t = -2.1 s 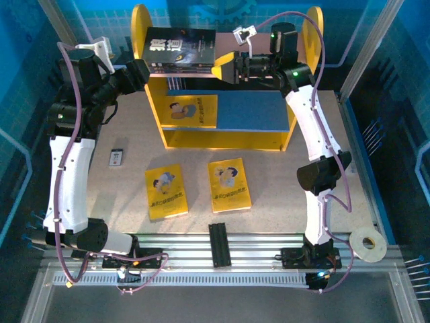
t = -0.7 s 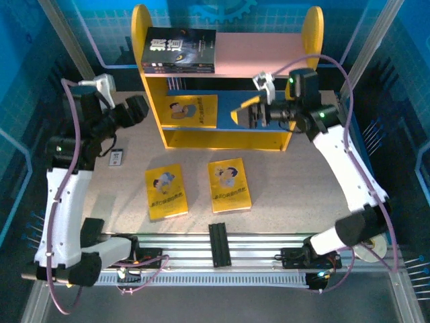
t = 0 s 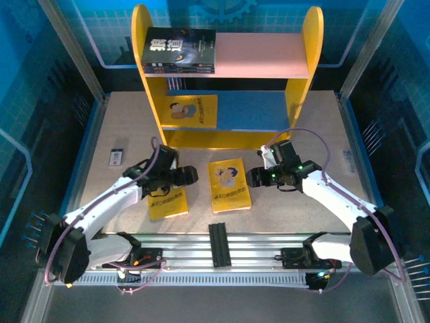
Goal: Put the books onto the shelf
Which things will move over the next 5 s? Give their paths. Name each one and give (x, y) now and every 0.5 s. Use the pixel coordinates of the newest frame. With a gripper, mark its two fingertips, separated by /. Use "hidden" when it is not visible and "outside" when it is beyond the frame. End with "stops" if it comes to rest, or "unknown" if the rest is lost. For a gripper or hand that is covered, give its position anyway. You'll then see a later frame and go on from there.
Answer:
yellow book with two cartoon figures: (229, 185) (229, 185) (229, 185) (227, 185) (225, 183) (226, 179) (226, 175) (221, 165) (213, 130) (206, 113) (204, 107)
robot's left gripper: (178, 181)/(195, 176) (194, 186)/(210, 183) (199, 188)/(214, 185) (204, 190)/(219, 187) (208, 189)/(222, 186) (211, 184)/(223, 181) (215, 182)/(220, 181) (215, 175)/(218, 175) (208, 139)/(211, 138) (204, 123)/(206, 122) (202, 114)/(204, 113)
robot's right gripper: (247, 179)/(260, 177) (244, 186)/(254, 185) (242, 186)/(252, 185) (243, 187)/(249, 186) (237, 184)/(242, 184) (236, 182)/(240, 182) (233, 182)/(239, 181) (236, 178)/(247, 176) (240, 163)/(252, 163) (229, 158)/(240, 162) (217, 135)/(227, 139)

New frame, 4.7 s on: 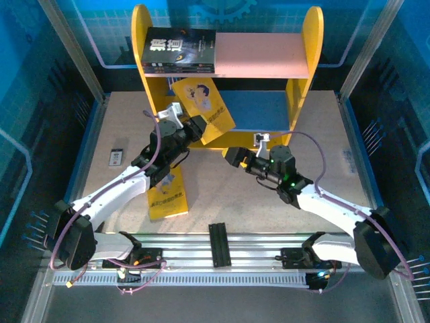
yellow book with two cartoon figures: (203, 108) (204, 106) (204, 108) (202, 107) (199, 107) (198, 112) (196, 114) (193, 114) (191, 113) stops
robot's left gripper: (202, 118)/(204, 117) (204, 116)/(205, 115) (203, 118)/(205, 117) (196, 124)/(203, 119) (161, 121)/(173, 114) (157, 127)/(170, 121) (160, 128)/(173, 123) (163, 130)/(176, 125) stops
robot's right gripper: (224, 151)/(235, 156) (213, 130)/(222, 136) (214, 129)/(217, 132) (214, 127)/(215, 127) (217, 120)/(219, 121) (215, 124)/(217, 124) (214, 119)/(216, 119) (213, 117)/(215, 117) (211, 115)/(214, 116) (216, 112)/(218, 113) (212, 110)/(214, 111)

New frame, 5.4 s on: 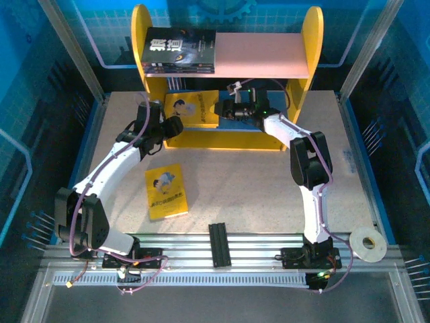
robot's right gripper: (210, 111)/(213, 112) (216, 111)/(222, 112) (217, 117)/(224, 117) (215, 119)/(221, 119) (214, 119)/(220, 119) (211, 119)/(218, 119) stops

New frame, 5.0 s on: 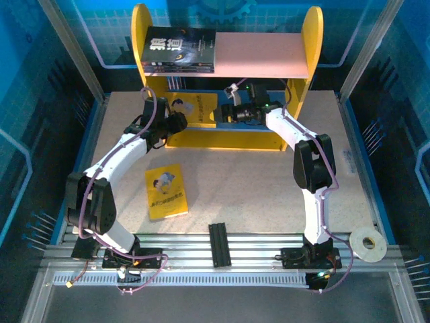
yellow book with cartoon boy: (166, 192) (166, 192) (166, 192) (166, 192) (166, 192) (178, 185) (180, 184) (181, 184) (181, 183) (182, 182) (183, 179)
robot's left gripper: (170, 125)/(182, 121) (155, 129)/(169, 124) (147, 182)/(160, 174) (148, 204)/(160, 196) (148, 204)/(161, 195) (162, 196)/(175, 189) (167, 194)/(180, 188) (162, 195)/(175, 188) (162, 196)/(175, 189) (164, 189)/(177, 182) (166, 190)/(179, 184)
robot's right gripper: (210, 118)/(217, 118) (217, 123)/(224, 122) (212, 157)/(222, 154) (189, 191)/(198, 187) (180, 195)/(188, 191) (187, 188)/(194, 184) (194, 184)/(200, 180) stops

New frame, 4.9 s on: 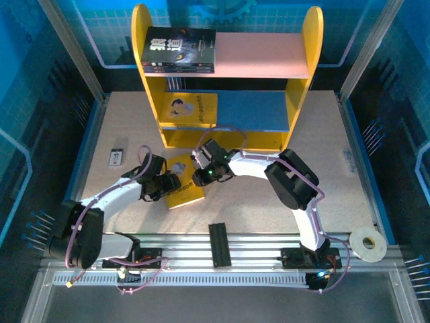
yellow book with cartoon boy: (183, 181) (182, 173) (182, 169) (182, 168) (182, 154) (185, 139) (192, 127) (199, 115) (203, 107) stops
robot's left gripper: (165, 191)/(178, 185) (173, 182)/(184, 175) (177, 176)/(186, 170) (175, 177)/(178, 175) (176, 172)/(178, 171) (177, 142)/(179, 140) (185, 123)/(187, 121) (195, 122)/(196, 121) (204, 120)/(205, 119) (204, 121)/(205, 120) (195, 124)/(201, 119)
robot's right gripper: (195, 183)/(199, 181) (196, 181)/(200, 179) (194, 183)/(199, 181) (192, 184)/(199, 180) (206, 181)/(216, 177) (216, 162)/(228, 157) (215, 152)/(228, 152) (213, 135)/(222, 141) (214, 131)/(219, 136) (216, 131)/(216, 132) (218, 126)/(218, 127)

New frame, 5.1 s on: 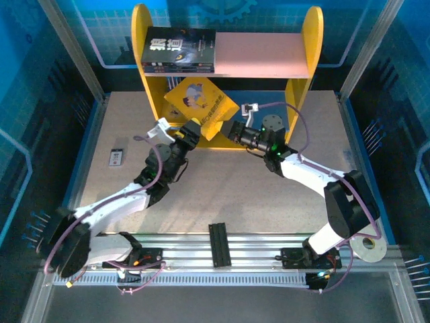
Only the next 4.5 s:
yellow book with cartoon boy: (202, 106) (201, 103) (198, 103) (196, 103) (194, 102) (193, 105) stops
robot's left gripper: (188, 125)/(196, 119) (153, 143)/(164, 133) (144, 149)/(158, 140) (140, 151)/(153, 141) (138, 151)/(152, 141) stops
robot's right gripper: (217, 125)/(218, 126) (220, 119)/(221, 119) (217, 117)/(217, 117) (216, 114)/(217, 115) (215, 111)/(216, 112) stops

